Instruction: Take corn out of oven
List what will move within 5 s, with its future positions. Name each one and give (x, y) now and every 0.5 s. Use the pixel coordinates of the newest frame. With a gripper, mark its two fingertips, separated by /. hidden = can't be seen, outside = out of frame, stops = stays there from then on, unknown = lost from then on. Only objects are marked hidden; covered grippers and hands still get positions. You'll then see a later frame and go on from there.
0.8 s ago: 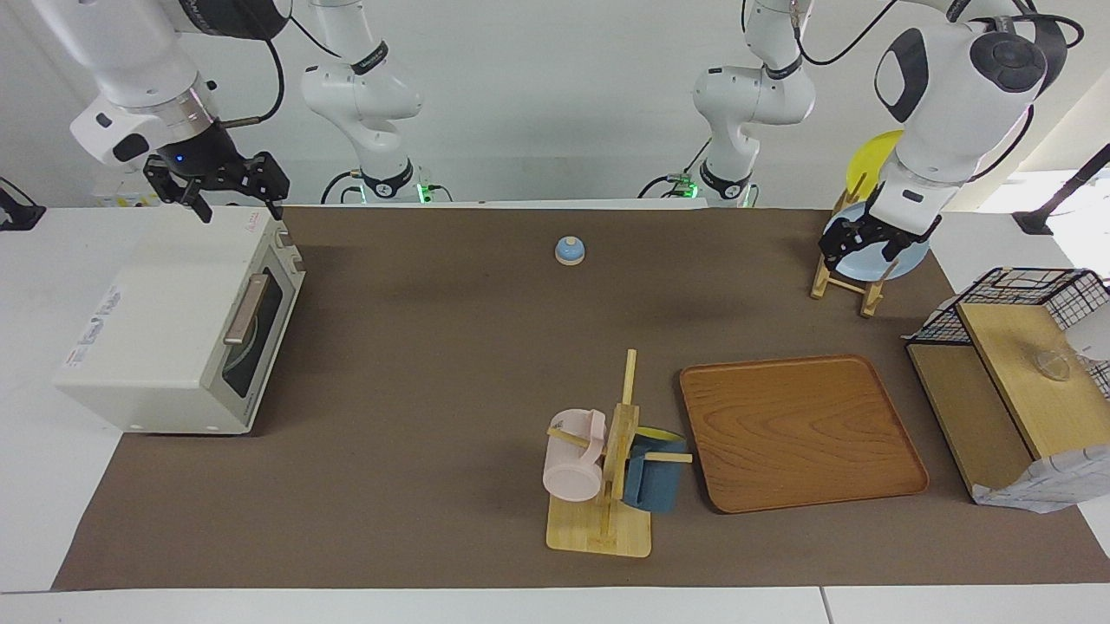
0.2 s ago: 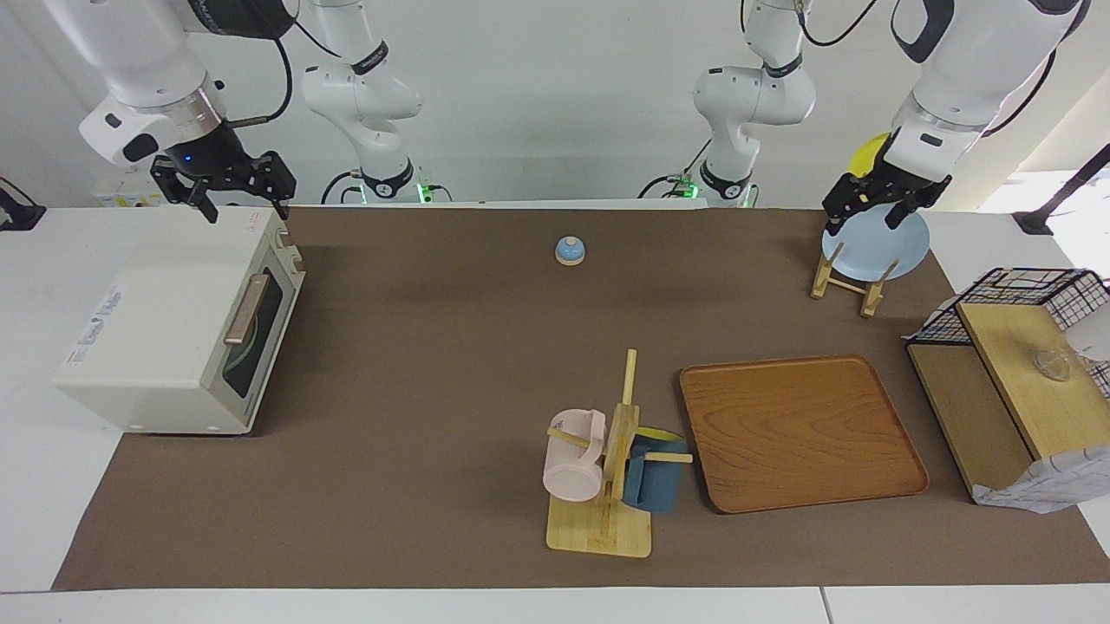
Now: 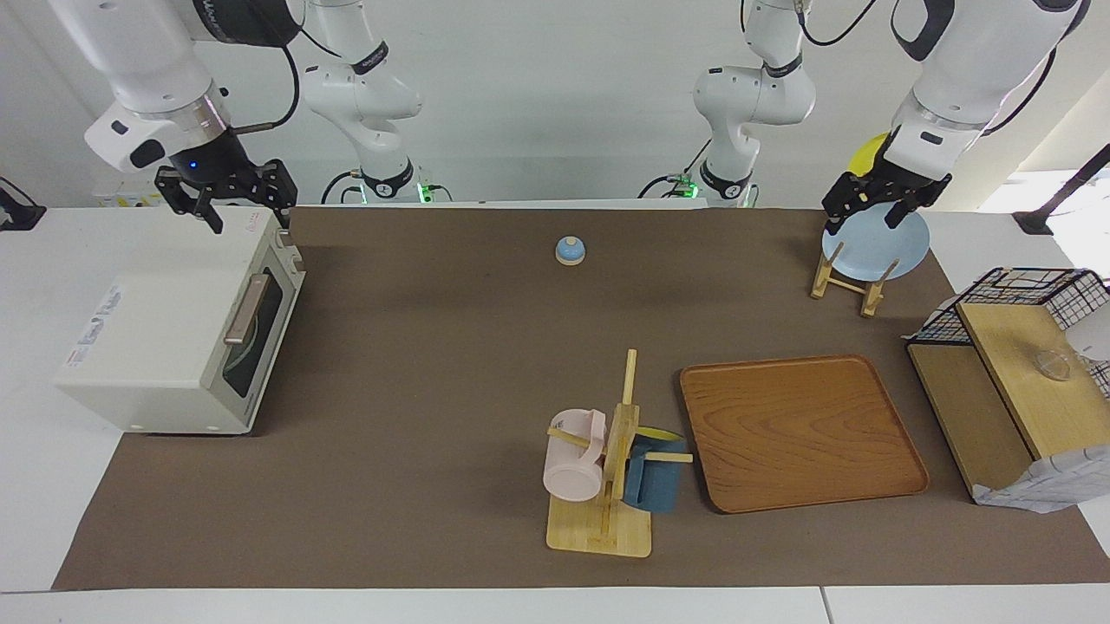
oven door with window and handle: (258, 331) (258, 331) (260, 332) (289, 346) (316, 359) stops
pale green plate: hidden hidden hidden hidden (257, 348) (257, 348) (306, 341) (507, 337) (599, 344) stops
yellow corn cob: hidden hidden hidden hidden (257, 345) (257, 345) (287, 346) (497, 338) (582, 342) (607, 342) (619, 342)
robot's left gripper: (835, 231)/(890, 224) (839, 231)/(894, 223) (839, 231)/(894, 223) (839, 231)/(894, 223) (839, 231)/(894, 223) (839, 231)/(894, 223) (839, 231)/(894, 223) (839, 231)/(894, 223) (839, 231)/(894, 223) (800, 262)/(851, 255) (617, 328)/(660, 315)
robot's right gripper: (221, 228)/(283, 224) (251, 286)/(262, 285) (249, 309)/(250, 309) (347, 363)/(349, 363) (318, 344)/(356, 344) (297, 351)/(325, 352) (343, 332)/(343, 332) (568, 327)/(569, 327) (647, 333)/(654, 334) (558, 342)/(591, 347) (404, 361)/(406, 362)

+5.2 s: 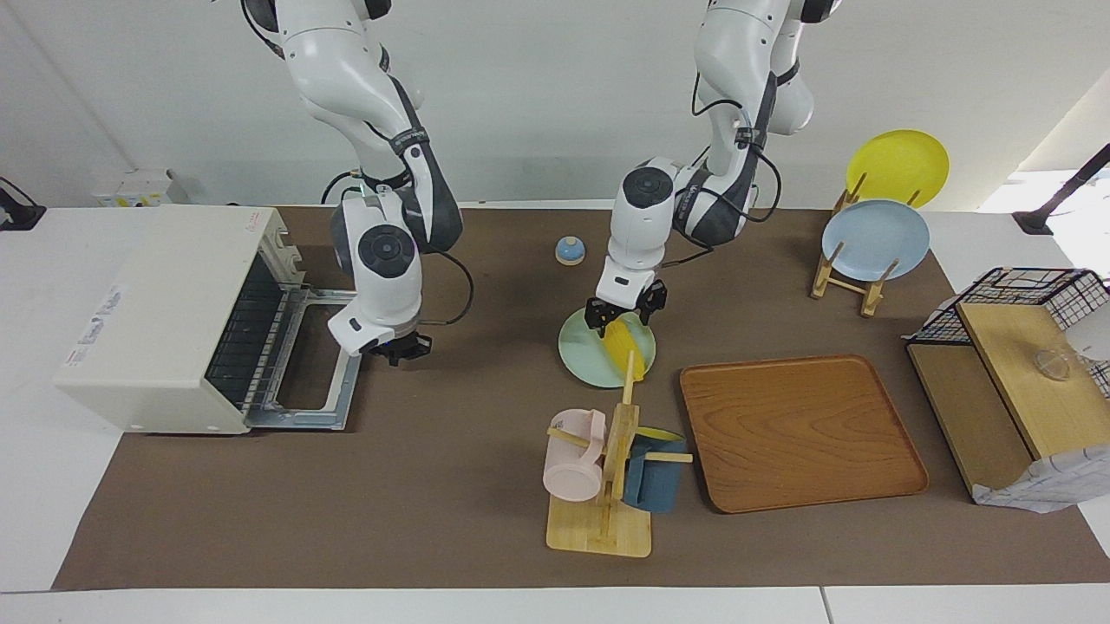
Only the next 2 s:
oven door with window and handle: (316, 359) (315, 358) (278, 339) (258, 331) (258, 331)
yellow corn cob: (621, 343) (652, 355) (815, 410) (804, 425) (813, 423)
robot's left gripper: (601, 337)/(640, 325) (635, 352)/(659, 344) (799, 405)/(825, 400) (799, 389)/(850, 379) (854, 202)/(910, 193)
robot's right gripper: (392, 362)/(393, 362) (368, 363)/(369, 363) (309, 329)/(310, 329) (229, 254)/(263, 253) (197, 209)/(266, 208)

